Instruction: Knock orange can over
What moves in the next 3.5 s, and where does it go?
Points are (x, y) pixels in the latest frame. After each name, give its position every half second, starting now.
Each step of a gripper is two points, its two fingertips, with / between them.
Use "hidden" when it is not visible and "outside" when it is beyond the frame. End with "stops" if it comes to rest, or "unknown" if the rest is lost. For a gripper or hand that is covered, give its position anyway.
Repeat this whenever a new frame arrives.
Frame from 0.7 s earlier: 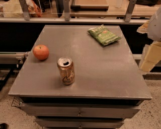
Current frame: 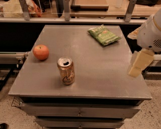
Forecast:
orange soda can: (66, 71) (66, 71) (66, 71) (66, 70) (65, 70) (65, 63) (64, 54) (62, 54)
robot gripper: (130, 76)/(128, 37) (107, 82)/(110, 44) (85, 87)/(92, 52) (70, 85)/(80, 53) (60, 81)/(73, 51) (59, 62)/(76, 36) (60, 47)/(80, 26) (70, 43)/(89, 23)

